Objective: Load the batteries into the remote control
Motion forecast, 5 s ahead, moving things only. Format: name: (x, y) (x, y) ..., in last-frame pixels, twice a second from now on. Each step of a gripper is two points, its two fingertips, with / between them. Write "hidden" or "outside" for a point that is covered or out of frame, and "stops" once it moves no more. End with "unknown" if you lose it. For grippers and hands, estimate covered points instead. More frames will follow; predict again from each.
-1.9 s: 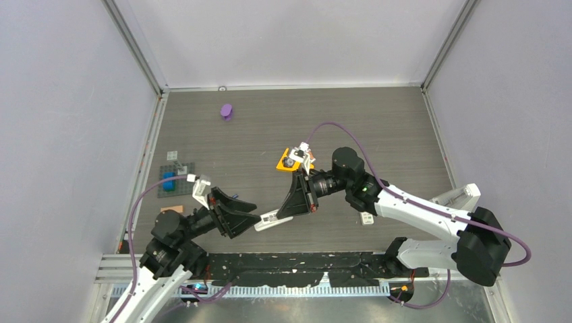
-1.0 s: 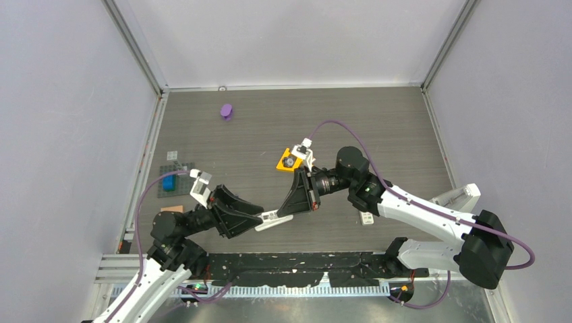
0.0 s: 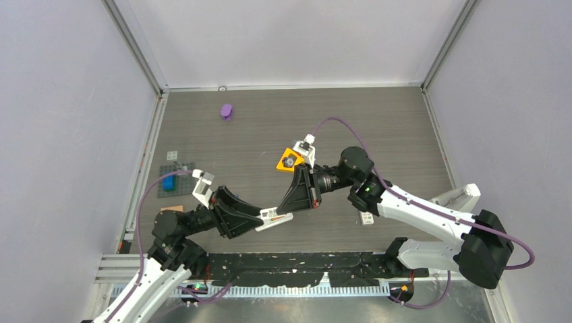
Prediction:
robot's left gripper: (264, 210)/(263, 219) (264, 211)/(263, 219) (264, 210)/(264, 218) (265, 208)/(265, 214) (262, 204)/(265, 208) (237, 213)/(250, 210) (240, 223)/(256, 219) (244, 221)/(258, 217) (247, 219)/(261, 215) stops

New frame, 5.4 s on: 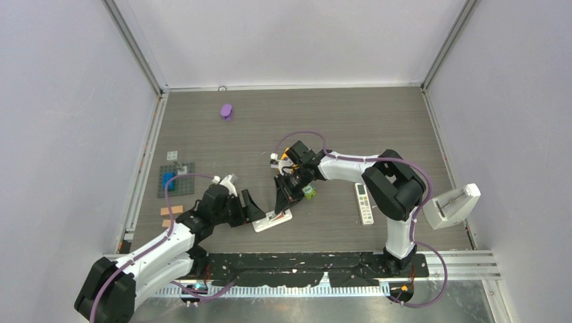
short white remote control: (272, 220) (272, 220) (272, 220) (272, 220) (272, 220) (272, 220) (272, 220) (272, 220) (272, 219) (272, 219) (272, 199)
robot's left gripper: (251, 218)/(264, 214) (251, 218)/(265, 214) (251, 218)/(265, 214) (251, 218)/(265, 214) (252, 218)/(265, 214) (254, 217)/(267, 213) (253, 216)/(267, 213) (229, 209)/(245, 203) (198, 197)/(221, 190) stops
robot's right gripper: (276, 213)/(278, 213) (276, 215)/(281, 214) (277, 212)/(285, 210) (280, 209)/(284, 208) (282, 210)/(285, 209) (281, 215)/(283, 214) (281, 216)/(283, 215) (271, 207)/(283, 195) (275, 223)/(276, 204) (275, 225)/(275, 208) (273, 218)/(275, 205)

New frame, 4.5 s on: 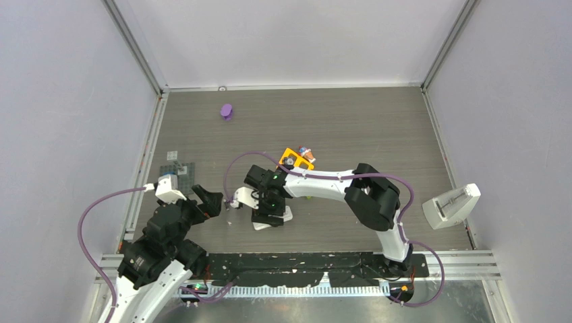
short white remote control: (272, 219) (272, 198) (296, 172) (325, 152) (301, 154) (277, 147) (272, 145) (267, 150) (260, 153) (247, 157) (244, 158)
robot's left gripper: (197, 200)/(221, 192) (197, 200)/(221, 193) (198, 201)/(222, 194) (213, 203)/(237, 198) (238, 197)/(258, 193) (270, 179)/(280, 177) (273, 168)/(279, 169) (274, 162)/(278, 163) (269, 166)/(276, 165) (244, 165)/(257, 163) (241, 161)/(255, 161)
robot's right gripper: (275, 225)/(275, 208) (274, 221)/(275, 208) (281, 166)/(291, 157) (322, 153)/(335, 154) (304, 158)/(314, 162) (273, 147)/(273, 151) (270, 147)/(267, 152) (267, 151)/(264, 156) (265, 153)/(270, 157) (308, 156)/(330, 160) (351, 175)/(376, 180)

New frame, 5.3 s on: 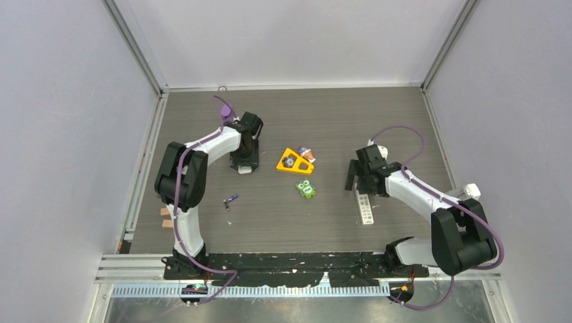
long white remote control: (364, 203) (361, 203) (346, 196) (314, 181) (302, 179) (295, 178) (296, 176) (276, 158) (266, 152) (262, 153) (257, 160)
robot's left gripper: (240, 169)/(252, 168) (234, 168)/(256, 168) (227, 160)/(254, 157) (264, 159)/(277, 162) (287, 168)/(285, 186) (301, 174)/(301, 183) (302, 174)/(304, 177) (283, 156)/(289, 156) (268, 153)/(275, 150) (266, 152)/(273, 149) (249, 153)/(267, 153)
robot's right gripper: (351, 188)/(376, 193) (356, 194)/(367, 196) (332, 182)/(341, 184) (305, 166)/(305, 163) (299, 167)/(294, 164) (289, 167)/(287, 163) (287, 164)/(288, 158) (288, 174)/(301, 161) (265, 181)/(285, 165) (269, 173)/(273, 169) (264, 182)/(268, 177)

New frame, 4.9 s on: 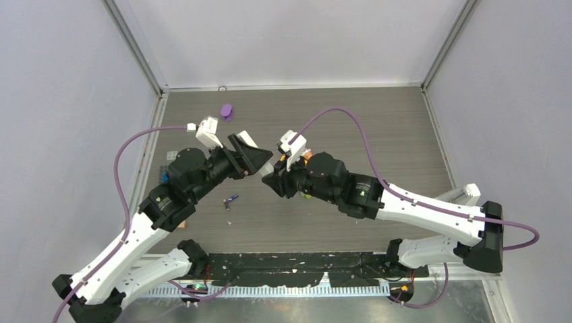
long white remote control: (257, 157) (256, 167) (256, 181) (257, 186) (257, 185) (257, 179) (254, 177) (253, 175) (250, 166) (254, 161) (256, 162)
white battery cover: hidden (267, 179) (269, 193) (270, 196) (270, 196) (273, 189) (270, 185) (271, 182) (269, 170) (273, 165) (276, 166)
robot's left gripper: (256, 154)/(270, 151) (250, 157)/(264, 168) (260, 173)/(266, 185) (263, 182)/(264, 188) (262, 185)/(262, 188) (259, 175)/(260, 176) (255, 169)/(256, 170) (252, 171)/(252, 170) (250, 165)/(251, 164) (250, 155)/(252, 153) (254, 158)/(255, 156)
robot's right gripper: (264, 178)/(269, 173) (268, 188)/(270, 184) (270, 204)/(271, 200) (272, 210)/(272, 207) (272, 210)/(271, 206) (264, 185)/(267, 180) (259, 174)/(260, 173) (261, 175)/(261, 175) (262, 172)/(263, 172) (270, 162)/(273, 167) (273, 162)/(275, 165)

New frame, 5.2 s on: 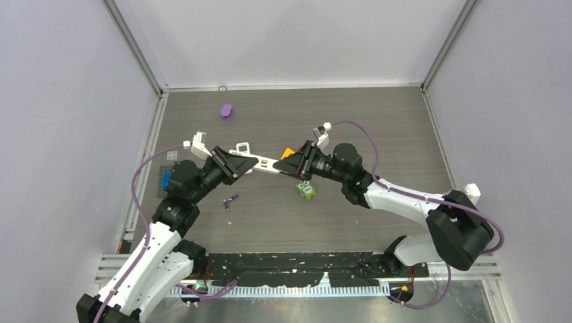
long white remote control: (256, 162) (253, 165) (253, 178) (254, 184) (256, 188) (258, 196) (253, 197) (247, 185) (216, 171) (189, 175) (181, 180)
white battery cover: (276, 167) (284, 170) (318, 178) (335, 193) (336, 198) (336, 198) (336, 198) (336, 198) (336, 198) (336, 198) hidden
robot's left gripper: (253, 160)/(255, 158) (250, 163)/(253, 161) (251, 175)/(255, 176) (254, 181)/(258, 183) (260, 187)/(263, 190) (262, 196)/(263, 200) (260, 198)/(261, 202) (253, 179)/(254, 182) (217, 161)/(221, 161) (186, 166)/(192, 166) (174, 174)/(179, 172)
robot's right gripper: (275, 165)/(277, 168) (279, 168)/(280, 168) (312, 165)/(312, 166) (335, 190)/(348, 196) (314, 178)/(330, 175) (274, 216)/(278, 195) (264, 219)/(264, 213) (254, 210)/(254, 205) (254, 193)/(265, 180) (236, 195)/(247, 182) (227, 201)/(240, 192)

